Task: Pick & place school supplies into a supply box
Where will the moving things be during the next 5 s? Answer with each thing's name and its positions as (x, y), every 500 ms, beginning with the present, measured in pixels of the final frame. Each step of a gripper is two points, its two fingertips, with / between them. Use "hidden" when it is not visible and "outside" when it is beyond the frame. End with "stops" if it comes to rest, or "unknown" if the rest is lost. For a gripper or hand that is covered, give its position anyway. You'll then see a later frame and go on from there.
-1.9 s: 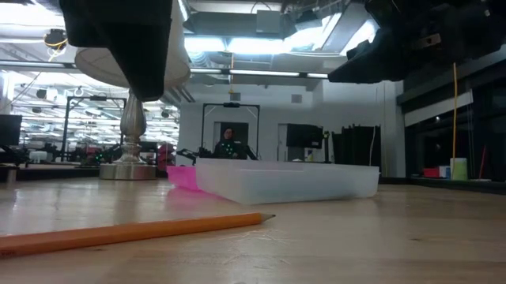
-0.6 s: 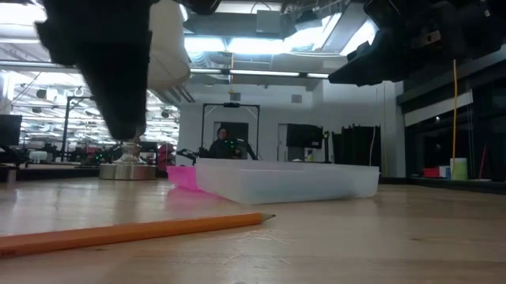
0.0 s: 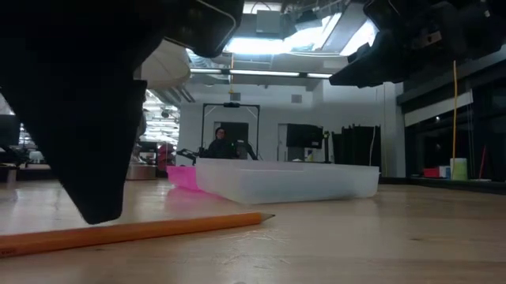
orange pencil: (117, 234) (117, 234) (115, 232) (113, 230) (138, 190) (182, 125) (225, 60) (259, 68) (264, 86) (263, 101) (279, 121)
robot's left gripper: (120, 205)/(121, 208) (105, 247)/(102, 264) (83, 255)/(76, 267) (84, 257)/(83, 259) (119, 136)/(119, 136) (185, 28)/(184, 27) (227, 48)/(227, 47) (262, 69)/(262, 69) (267, 74)/(268, 73) (266, 96)/(267, 95) (280, 116)/(280, 116)
robot's right gripper: (331, 80)/(329, 81) (333, 85)/(331, 86) (333, 85)/(331, 86) (333, 85)/(331, 86) (333, 85)/(331, 86) (338, 82)/(335, 83) (338, 84)/(336, 85) (351, 115)/(348, 116) (338, 110)/(336, 109) (320, 76)/(320, 75) (317, 62)/(317, 61)

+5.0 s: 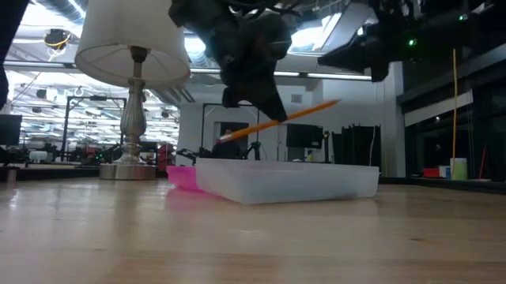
robot's left gripper: (280, 116)/(280, 116) (283, 126)/(284, 126) (282, 128)/(284, 126) (281, 126)/(284, 122) (272, 86)/(273, 84) (232, 69)/(232, 68) (219, 63)/(219, 62) stops
robot's right gripper: (317, 62)/(317, 61) (320, 57)/(320, 57) (320, 62)/(320, 61) (321, 65)/(321, 64) (323, 73)/(322, 72) (323, 75)/(323, 75) (300, 64)/(300, 65) (264, 84)/(264, 85) (261, 115)/(262, 116) (271, 125)/(272, 126) (273, 131)/(275, 132)

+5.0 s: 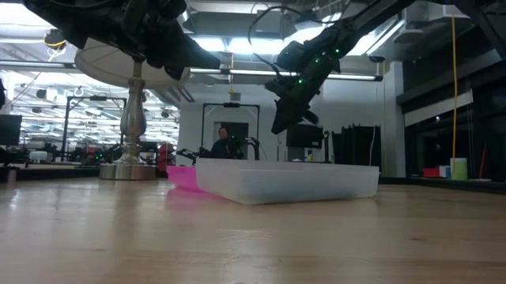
robot's right gripper: (273, 131)/(275, 132) (272, 136)/(276, 138) (273, 138)/(279, 141) (270, 138)/(277, 141) (266, 157)/(273, 160) (270, 168)/(278, 170) (272, 178)/(279, 180) (282, 178)/(289, 178) (275, 175)/(282, 176) (274, 178)/(280, 179) (282, 184)/(288, 184)

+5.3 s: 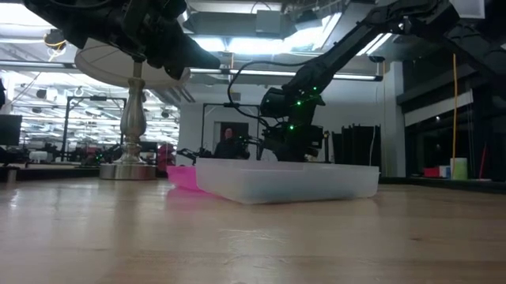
yellow pen: hidden hidden (287, 129) (304, 110) (312, 89) (314, 79) (315, 63) (308, 77) (294, 132) hidden hidden
robot's left gripper: (219, 63)/(219, 63) (219, 63)/(219, 63) (219, 63)/(219, 63) (219, 63)/(219, 63) (219, 63)/(219, 63) (219, 63)/(219, 63) (219, 63)/(219, 63) (219, 63)/(219, 63) (219, 64)/(218, 63) (218, 59)/(218, 59) (202, 71)/(202, 71)
robot's right gripper: (285, 184)/(288, 183) (288, 177)/(289, 177) (280, 130)/(280, 130) (296, 106)/(296, 107) (305, 81)/(305, 81) (305, 74)/(305, 75) (308, 62)/(307, 63) (305, 66)/(303, 67) (282, 139)/(281, 139) (285, 163)/(281, 161) (281, 156)/(274, 151)

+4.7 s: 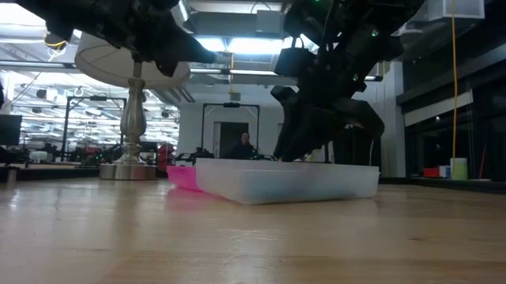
robot's left gripper: (214, 57)/(214, 57) (192, 85)/(192, 85) (159, 81)/(159, 81) (87, 101)/(87, 101) outside outside outside outside outside outside outside
robot's right gripper: (281, 161)/(275, 157) (273, 141)/(266, 136) (253, 118)/(252, 118) (250, 102)/(249, 101) (253, 100)/(253, 100) (239, 78)/(239, 78) (237, 74)/(236, 74) stops

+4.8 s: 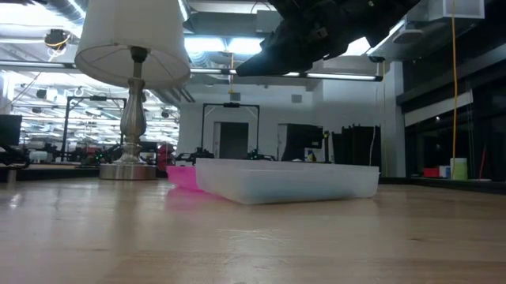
black pen: hidden hidden hidden hidden hidden (8, 164) (75, 124) (142, 85) (195, 67) (227, 84) (258, 100)
robot's left gripper: outside outside outside outside outside outside (102, 132)/(102, 132) (151, 76)/(151, 75) (211, 54)/(211, 54) (299, 53)/(299, 52) (300, 71)/(300, 70)
robot's right gripper: (237, 72)/(237, 72) (238, 71)/(237, 71) (237, 70)/(236, 70) (237, 70)/(236, 70) (236, 64)/(235, 64) (238, 56)/(236, 57) (290, 72)/(289, 72) (324, 65)/(323, 65) (353, 61)/(352, 62) (381, 42)/(379, 43) (388, 47)/(387, 48)

